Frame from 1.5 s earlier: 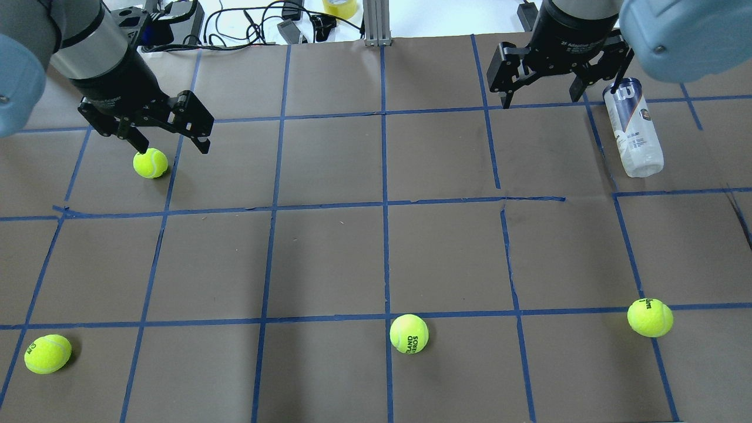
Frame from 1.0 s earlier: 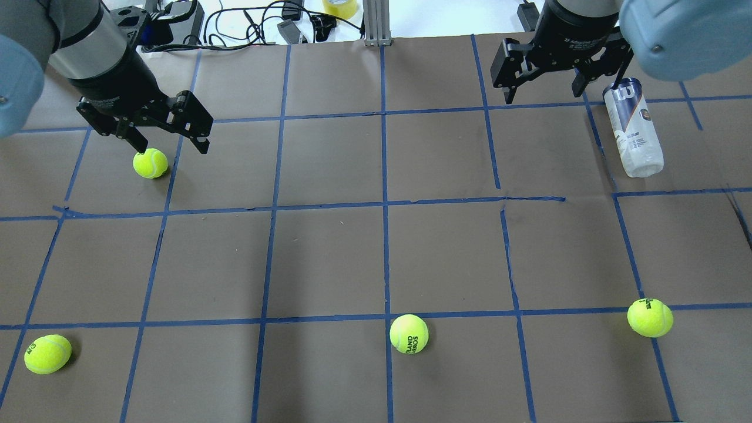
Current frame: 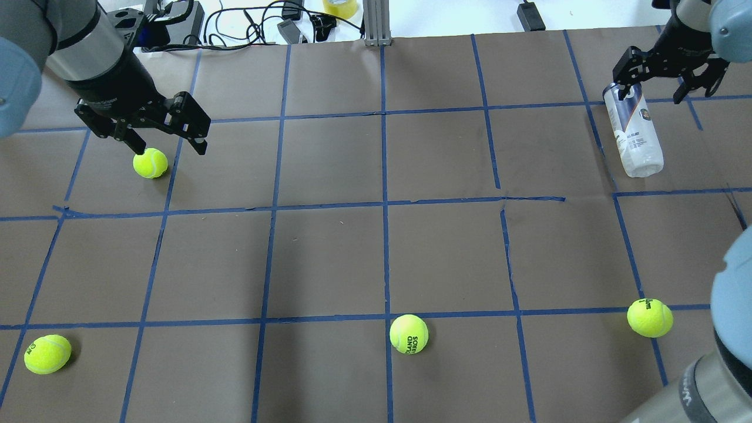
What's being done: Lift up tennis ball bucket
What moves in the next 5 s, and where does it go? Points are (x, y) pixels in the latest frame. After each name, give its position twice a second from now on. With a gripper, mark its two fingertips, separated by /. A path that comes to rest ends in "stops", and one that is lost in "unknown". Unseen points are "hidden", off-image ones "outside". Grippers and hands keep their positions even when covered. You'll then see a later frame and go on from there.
white and blue tennis ball can: (633, 127) (633, 127) (633, 127) (633, 127) (633, 127) (635, 128) (616, 118) (560, 109) (464, 109) (395, 125) (362, 149)
robot's left gripper: (146, 151)/(202, 150) (145, 154)/(201, 153) (144, 154)/(201, 153) (145, 151)/(202, 150) (142, 150)/(201, 149) (140, 153)/(199, 152) (138, 155)/(198, 155) (135, 159)/(195, 158) (110, 157)/(172, 154) (67, 151)/(129, 147) (54, 151)/(116, 148)
robot's right gripper: (623, 96)/(674, 100) (619, 103)/(664, 106) (615, 121)/(657, 124) (613, 127)/(654, 129) (613, 130)/(650, 132) (616, 132)/(646, 133) (602, 119)/(632, 118) (545, 121)/(569, 110) (446, 121)/(461, 100) (377, 148)/(385, 122) (342, 177)/(347, 150)

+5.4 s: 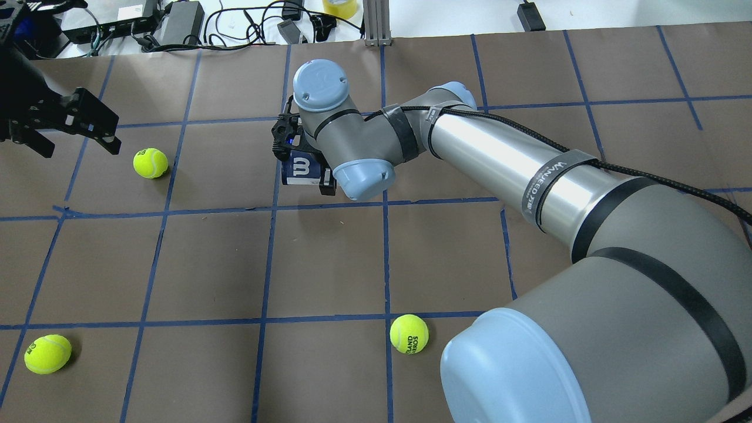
robot's left gripper: (54, 153)/(116, 149) (55, 154)/(117, 152) (54, 155)/(114, 154) (57, 156)/(117, 155) (104, 151)/(155, 145) (186, 153)/(222, 143) (225, 158)/(253, 145) (260, 168)/(286, 156) (277, 183)/(301, 171) (286, 184)/(309, 172) (296, 181)/(311, 172)
robot's right gripper: (332, 187)/(336, 160) (332, 199)/(337, 166) (330, 196)/(336, 159) (339, 173)/(347, 132) (397, 139)/(414, 99) (480, 110)/(511, 73) (511, 100)/(563, 71) (518, 89)/(582, 81) (531, 91)/(597, 93) stops

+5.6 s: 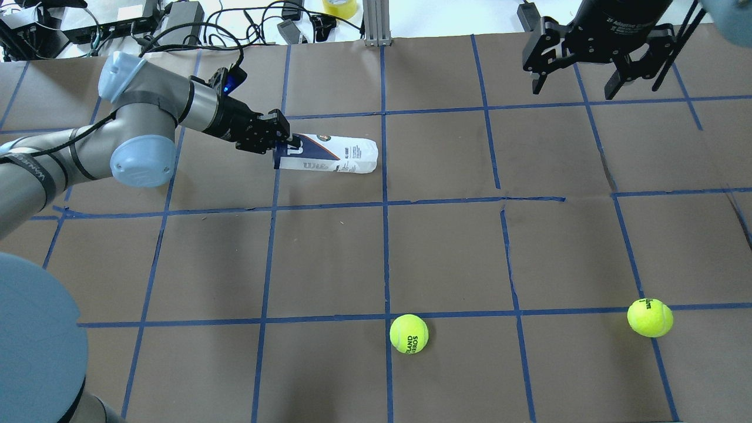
white and blue tennis ball can: (325, 154) (311, 135) (304, 132) (303, 134) (310, 134) stops
robot's left gripper: (294, 146)/(298, 144) (293, 109)/(293, 109) (298, 104)/(298, 104) (310, 118)/(310, 118) (306, 121)/(323, 119) (298, 117)/(343, 106) (267, 89)/(318, 83) (184, 72)/(239, 66) (136, 90)/(193, 82) (136, 111)/(194, 105) (138, 123)/(196, 116)

